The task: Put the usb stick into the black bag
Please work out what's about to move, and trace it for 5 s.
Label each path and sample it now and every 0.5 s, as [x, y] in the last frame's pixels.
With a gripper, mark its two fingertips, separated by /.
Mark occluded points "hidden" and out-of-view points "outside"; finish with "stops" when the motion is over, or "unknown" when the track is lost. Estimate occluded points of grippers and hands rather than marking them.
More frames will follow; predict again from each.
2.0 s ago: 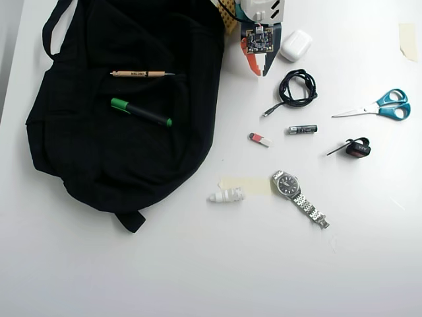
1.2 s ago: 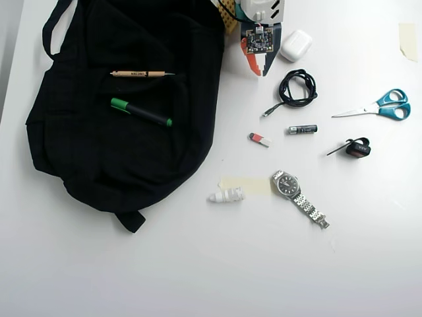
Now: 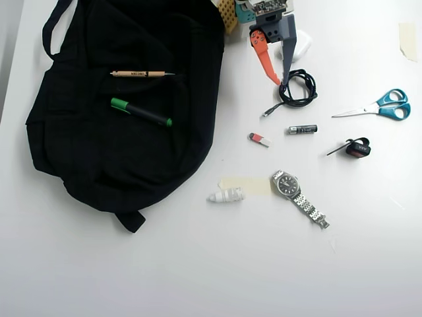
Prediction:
orange and gray gripper: [279, 85]/[284, 85] [295, 86]/[300, 85] [310, 88]/[315, 86] [321, 90]/[325, 87] [311, 93]/[313, 89] [291, 93]/[293, 88] [269, 97]/[274, 92] [265, 109]/[270, 103] [265, 122]/[269, 115] [264, 135]/[269, 126] [261, 143]/[267, 130]

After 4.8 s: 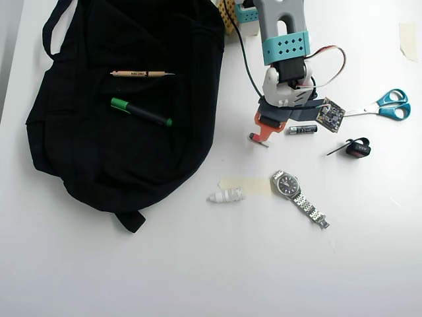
red and silver usb stick: [260, 139] [260, 139] [260, 139] [260, 139] [260, 139] [260, 139] hidden hidden hidden [282, 112] [296, 83]
orange and gray gripper: [262, 141]/[268, 129] [259, 145]/[266, 131] [253, 151]/[262, 133] [251, 152]/[260, 134] [256, 153]/[263, 135] [260, 145]/[263, 136] [260, 141]/[264, 132] [261, 137]/[265, 129] [266, 135]/[270, 127] [276, 119]/[283, 111] [290, 86]/[301, 79]

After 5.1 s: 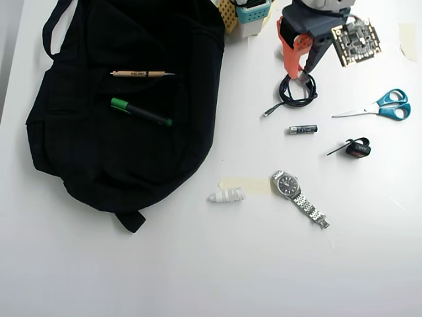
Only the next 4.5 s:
red and silver usb stick: [300, 76] [289, 55] [246, 41] [190, 32] [146, 46] [129, 74] [127, 80] stops
orange and gray gripper: [293, 79]/[305, 72] [282, 59]/[296, 56] [240, 42]/[253, 43] [187, 30]/[197, 36] [143, 43]/[149, 50] [233, 76]/[238, 78] [286, 79]/[291, 78] [276, 87]/[281, 87] [267, 84]/[272, 84] [262, 78]/[266, 79]

